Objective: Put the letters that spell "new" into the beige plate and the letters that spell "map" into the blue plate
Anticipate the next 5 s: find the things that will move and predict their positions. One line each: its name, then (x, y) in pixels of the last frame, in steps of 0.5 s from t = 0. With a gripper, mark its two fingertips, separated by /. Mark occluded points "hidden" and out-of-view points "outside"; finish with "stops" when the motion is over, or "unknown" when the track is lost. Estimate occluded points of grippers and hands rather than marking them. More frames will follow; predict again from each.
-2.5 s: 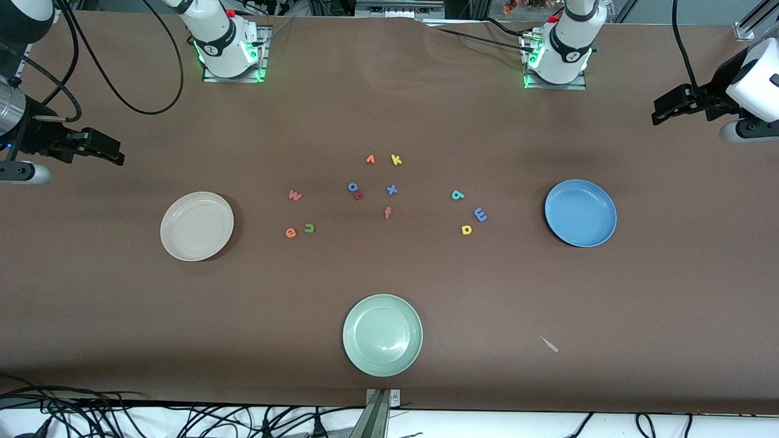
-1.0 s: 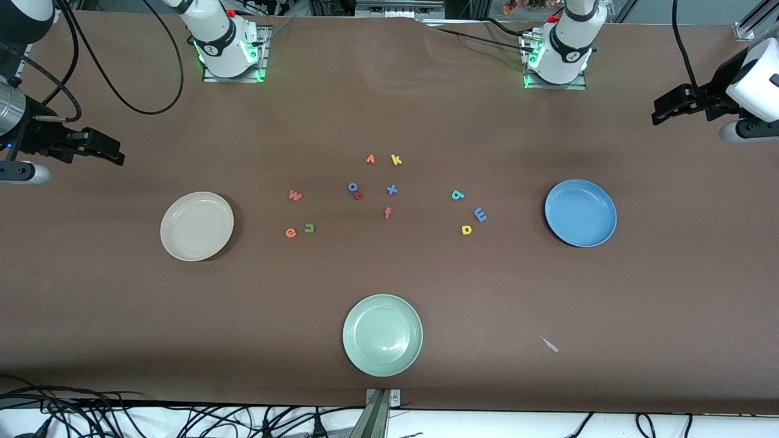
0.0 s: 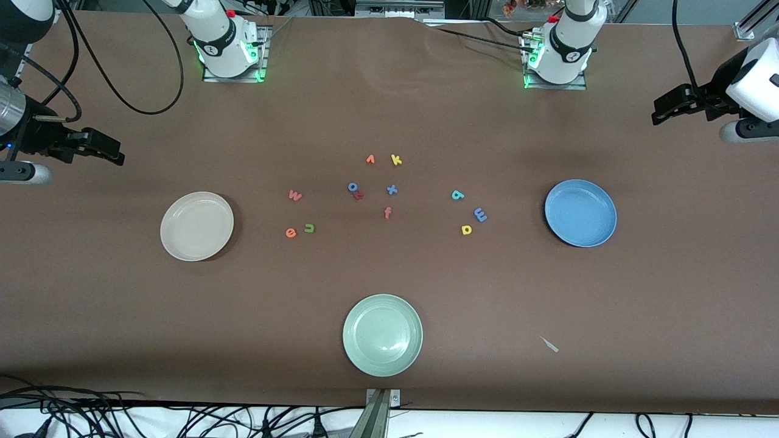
left gripper: (123, 162)/(119, 148) (123, 162)/(119, 148) (123, 162)/(119, 148) (123, 162)/(119, 148) (123, 162)/(119, 148) (123, 162)/(120, 149) (139, 168)/(135, 155) (202, 197)/(200, 185) (253, 219)/(252, 208) (287, 240)/(286, 229) (307, 226)/(306, 216)
right gripper: (652, 122)/(655, 106) (651, 122)/(653, 106) (647, 121)/(649, 105) (641, 119)/(644, 103) (621, 117)/(623, 101) (590, 124)/(592, 109) (554, 147)/(554, 132) (512, 180)/(511, 167) (479, 198)/(479, 186) (467, 204)/(466, 192) (468, 207)/(468, 195)

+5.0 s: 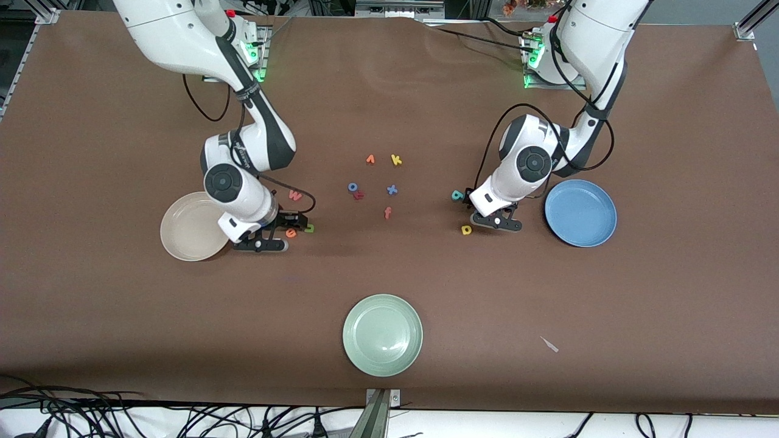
red letter w: (295, 195) (295, 195) hidden hidden hidden hidden hidden hidden hidden hidden (206, 223)
left gripper: (307, 227)/(306, 217) (307, 210)/(311, 202) (308, 208)/(313, 200) (307, 208)/(312, 200) (307, 204)/(310, 198) (308, 203)/(312, 197) (305, 203)/(309, 198) (286, 208)/(287, 202) (265, 213)/(265, 207) (242, 218)/(242, 212) (231, 224)/(232, 218)
right gripper: (467, 207)/(467, 195) (470, 209)/(470, 197) (471, 211)/(471, 200) (472, 213)/(472, 203) (489, 217)/(489, 209) (558, 211)/(559, 203) (577, 202)/(580, 194) (516, 197)/(517, 186) (475, 192)/(476, 181) (458, 190)/(460, 180) (444, 189)/(447, 179)

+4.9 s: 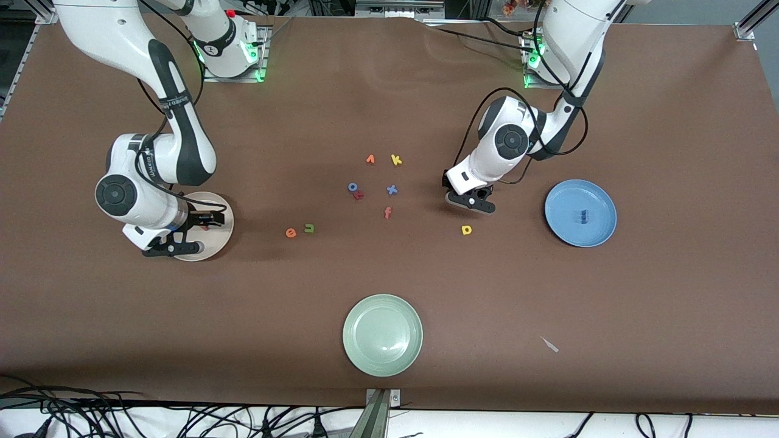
teal letter p: hidden hidden hidden hidden (572, 207) (569, 209) (563, 213) (558, 217) stops
left gripper: (224, 223)/(224, 217) (258, 229)/(260, 223) (290, 236)/(295, 229) (292, 244)/(298, 238) (295, 252)/(301, 246) (296, 253)/(302, 248) (297, 250)/(303, 246) (298, 248)/(303, 244) (278, 241)/(282, 238) (248, 229)/(251, 224) (218, 220)/(219, 214)
right gripper: (444, 189)/(447, 179) (444, 189)/(447, 180) (446, 189)/(449, 182) (495, 195)/(498, 187) (545, 201)/(547, 193) (539, 208)/(541, 198) (502, 214)/(503, 204) (465, 221)/(465, 209) (456, 224)/(455, 213) stops

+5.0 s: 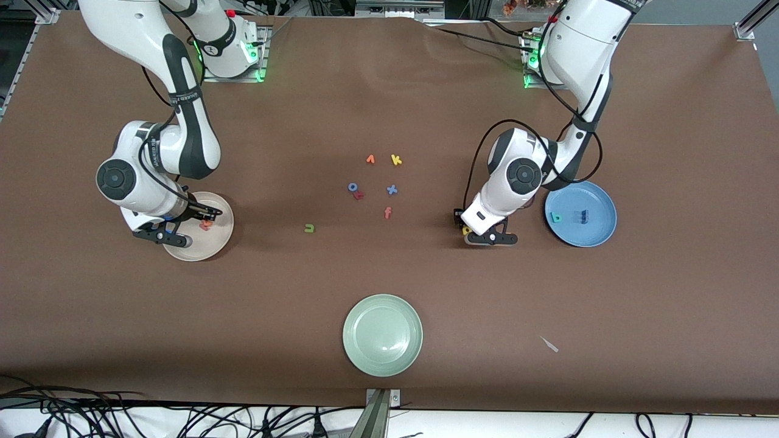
green letter n: (309, 227) (309, 227) (309, 227) (309, 227) (309, 227) (309, 227) (309, 227) (309, 228) (304, 230) (281, 232) (229, 223)
yellow letter a: (466, 230) (466, 230) (466, 230) (466, 230) hidden hidden hidden hidden hidden (509, 240) (567, 213)
left gripper: (215, 219)/(217, 213) (252, 223)/(253, 213) (299, 218)/(299, 207) (318, 223)/(318, 213) (329, 225)/(329, 215) (327, 224)/(327, 217) (325, 224)/(325, 218) (325, 225)/(325, 219) (321, 227)/(321, 221) (297, 227)/(297, 221) (241, 219)/(241, 213)
right gripper: (458, 226)/(456, 215) (459, 226)/(458, 215) (460, 226)/(459, 217) (461, 228)/(460, 218) (461, 229)/(459, 220) (459, 230)/(458, 221) (458, 229)/(456, 221) (458, 229)/(457, 222) (467, 233)/(466, 225) (500, 235)/(498, 227) (561, 207)/(561, 198)

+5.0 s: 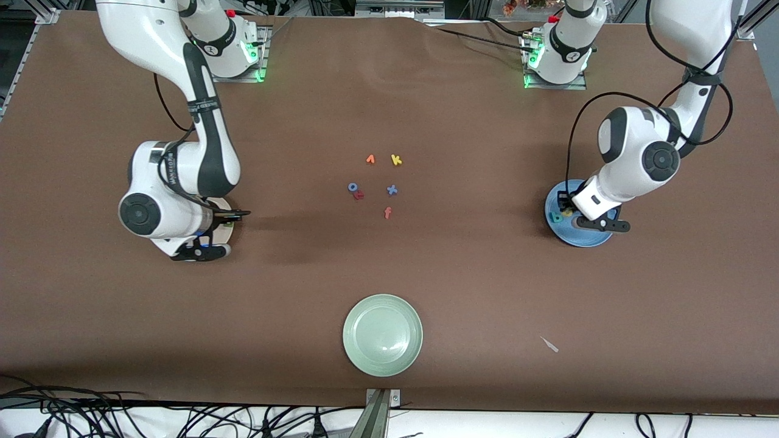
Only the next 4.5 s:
green letter n: (230, 223) (213, 224) stops
left gripper: (242, 219)/(242, 213) (219, 221)/(219, 214) (231, 213)/(231, 204) (245, 204)/(245, 193) (237, 191)/(236, 181) (198, 164)/(196, 151) (141, 151)/(141, 135) (130, 152)/(129, 135) stops
right gripper: (560, 207)/(560, 198) (570, 203)/(573, 191) (587, 186)/(589, 172) (603, 169)/(606, 152) (652, 113)/(656, 91) (661, 98)/(663, 77) (662, 111)/(665, 89) (661, 126)/(665, 105) stops

